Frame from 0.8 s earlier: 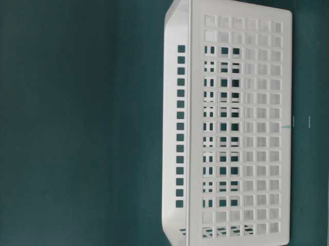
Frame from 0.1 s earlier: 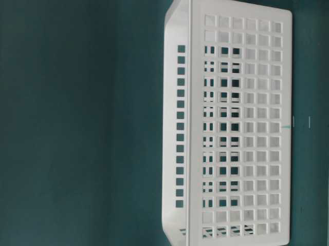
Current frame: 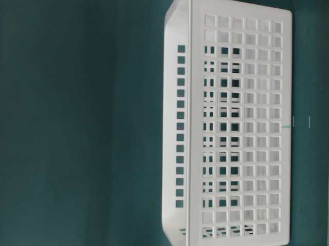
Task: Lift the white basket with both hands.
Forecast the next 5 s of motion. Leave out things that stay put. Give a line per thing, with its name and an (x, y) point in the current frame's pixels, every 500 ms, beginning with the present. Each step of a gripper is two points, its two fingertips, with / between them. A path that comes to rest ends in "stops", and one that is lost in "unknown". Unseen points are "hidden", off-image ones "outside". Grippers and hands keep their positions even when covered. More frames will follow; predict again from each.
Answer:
white plastic basket: (228, 124) (228, 124) (228, 124) (228, 124) (228, 124) (228, 124) (228, 124) (228, 124) (228, 124) (223, 124) (215, 124)
left gripper: outside outside outside outside (127, 233)/(139, 245) (170, 220)/(181, 245) (210, 208)/(220, 245) (224, 212)/(231, 243) (227, 224)/(229, 235) (225, 229)/(226, 233) (217, 229)/(218, 233)
right gripper: outside outside outside (140, 2)/(147, 0) (155, 12)/(162, 0) (183, 23)/(191, 0) (207, 34)/(216, 0) (221, 36)/(228, 5) (227, 27)/(229, 16) (222, 24)/(222, 20) (213, 24)/(214, 20)

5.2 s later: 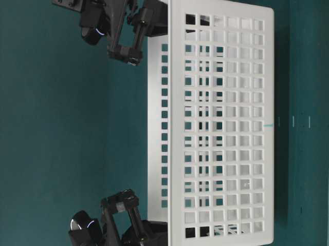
white plastic basket: (212, 124) (218, 122) (235, 123) (256, 126) (264, 126) (273, 127) (282, 128) stops
left gripper: (213, 229)/(214, 233) (219, 234)/(220, 238) (249, 239)/(250, 243) (265, 245)/(266, 245) (273, 245)/(274, 245) (280, 245)/(281, 245) (288, 245)/(289, 245) (287, 245)/(290, 245) (283, 244)/(293, 245) (254, 235)/(267, 245) outside
right gripper: (210, 24)/(211, 19) (218, 15)/(219, 11) (235, 10)/(235, 6) (248, 0)/(248, 0) (258, 0)/(258, 0) (268, 0)/(268, 0) (278, 0)/(278, 0) (279, 2)/(281, 0) (284, 9)/(288, 0) (267, 0)/(272, 0) outside

